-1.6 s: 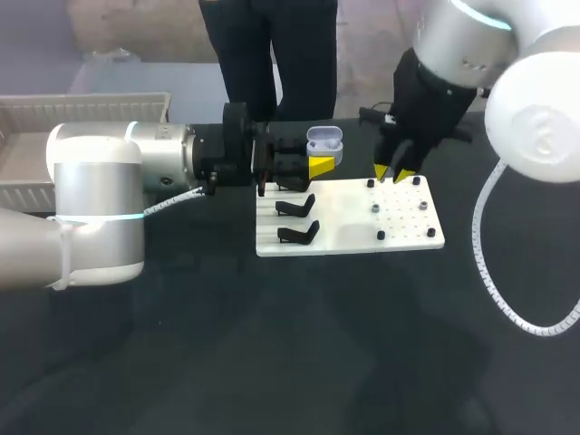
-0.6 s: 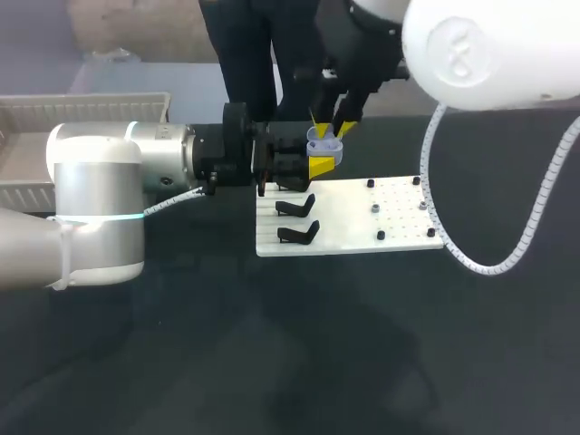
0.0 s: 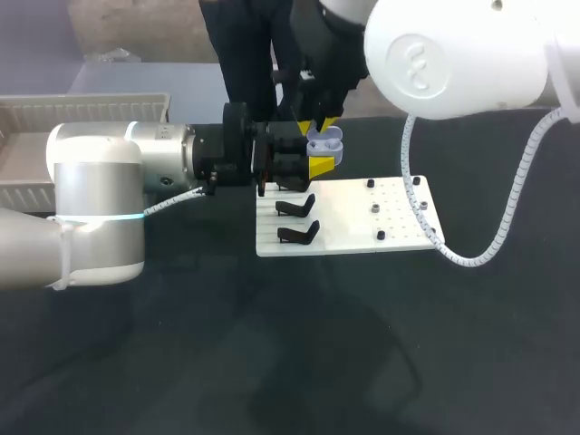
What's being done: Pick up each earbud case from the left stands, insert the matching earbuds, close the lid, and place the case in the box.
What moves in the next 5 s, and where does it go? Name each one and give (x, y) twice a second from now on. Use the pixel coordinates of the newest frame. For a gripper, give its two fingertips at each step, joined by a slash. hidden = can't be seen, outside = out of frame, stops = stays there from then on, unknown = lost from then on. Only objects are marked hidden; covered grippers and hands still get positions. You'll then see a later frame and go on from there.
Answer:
lavender earbud: (314, 130) (318, 134) (322, 138) (322, 138) stops
robot's right gripper: (307, 130)/(318, 128) (308, 131)/(319, 130) (315, 140)/(326, 138) (318, 137)/(328, 135) (315, 137)/(326, 135) (313, 138)/(324, 136) stops

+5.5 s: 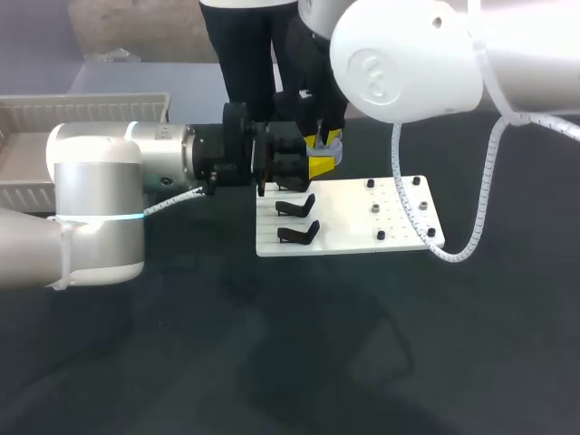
lavender earbud case: (324, 148) (324, 148) (324, 148) (324, 148) (324, 148) (324, 148) (324, 149) (324, 151) (264, 97) (188, 107) (111, 118)
robot's left gripper: (333, 149)/(333, 160) (333, 149)/(334, 160) (333, 149)/(334, 160) (333, 149)/(334, 160) (333, 149)/(334, 160) (333, 149)/(334, 160) (333, 149)/(334, 160) (333, 149)/(333, 160) (267, 92)/(269, 104) (170, 77)/(175, 88) (114, 114)/(121, 124)
robot's right gripper: (313, 144)/(324, 141) (311, 143)/(325, 140) (310, 145)/(326, 141) (307, 136)/(324, 132) (325, 101)/(347, 98) (328, 122)/(348, 120) (326, 128)/(348, 126) (323, 106)/(359, 107) (351, 110)/(413, 118) (353, 125)/(415, 136) (348, 138)/(411, 150)

